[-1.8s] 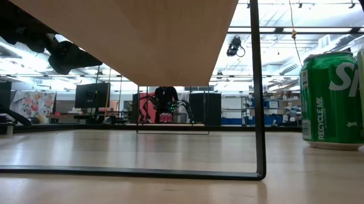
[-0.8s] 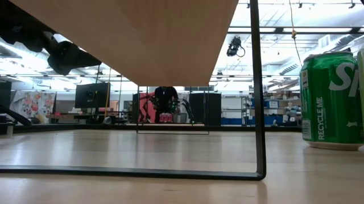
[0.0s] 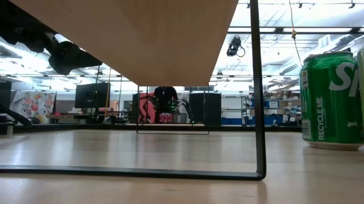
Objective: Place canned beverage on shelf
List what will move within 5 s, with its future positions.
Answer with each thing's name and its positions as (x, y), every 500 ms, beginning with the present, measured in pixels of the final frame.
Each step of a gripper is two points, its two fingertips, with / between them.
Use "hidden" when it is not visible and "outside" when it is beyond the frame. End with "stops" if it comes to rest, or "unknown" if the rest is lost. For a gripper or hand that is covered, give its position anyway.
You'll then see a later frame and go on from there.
left gripper: (106, 61)/(109, 63) (107, 62)/(110, 64) (114, 66)/(117, 67) (117, 68)/(121, 70) (115, 66)/(119, 68) (110, 64)/(114, 66) (109, 63)/(113, 65) (109, 63)/(113, 65) (108, 64)/(111, 66) (106, 65)/(108, 66) (103, 66)/(105, 68)
right gripper: outside outside (240, 31)/(240, 21) (243, 39)/(241, 32) (233, 40)/(233, 30) (214, 46)/(213, 37) (207, 52)/(204, 44) (209, 51)/(206, 43) (223, 59)/(224, 44) (252, 60)/(251, 58) (278, 65)/(284, 61)

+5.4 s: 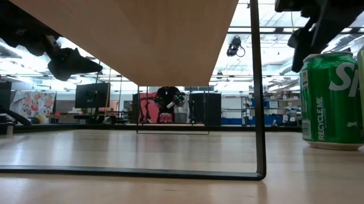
green Sprite can: (332, 100) (331, 101) (325, 97) (305, 69) (268, 16) hidden hidden hidden hidden hidden hidden
left gripper: (101, 67)/(103, 69) (100, 67)/(102, 68) (91, 62)/(93, 63) (74, 48)/(76, 50) outside outside outside outside outside outside outside
right gripper: (295, 71)/(313, 57) (310, 75)/(329, 66) (310, 77)/(328, 73) (299, 61)/(316, 57) outside outside outside outside outside outside outside

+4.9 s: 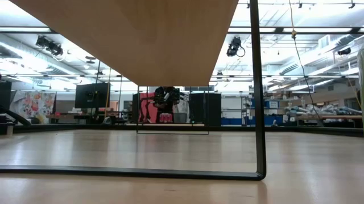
left gripper: outside outside outside outside outside outside (110, 41)/(114, 43) (98, 29)/(102, 31) (67, 10)/(71, 12) (60, 6)/(64, 8) (63, 6)/(67, 8)
right gripper: outside outside outside outside outside outside outside outside (285, 13)/(301, 0) (328, 33)/(348, 17) (348, 62)/(363, 47)

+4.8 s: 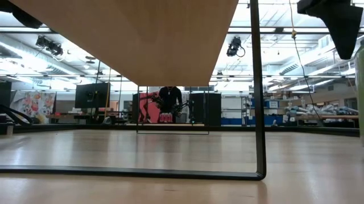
pale green can: (362, 95) (362, 95) (359, 96) (357, 96) (357, 94) (356, 92) (355, 91) (311, 29) (257, 7) hidden hidden
right gripper: (345, 60)/(363, 42) (354, 65)/(363, 54) (333, 59)/(363, 41) (292, 44)/(328, 25) (299, 49)/(332, 32) (318, 60)/(348, 44) (337, 71)/(363, 57) (309, 23)/(343, 9) outside outside outside

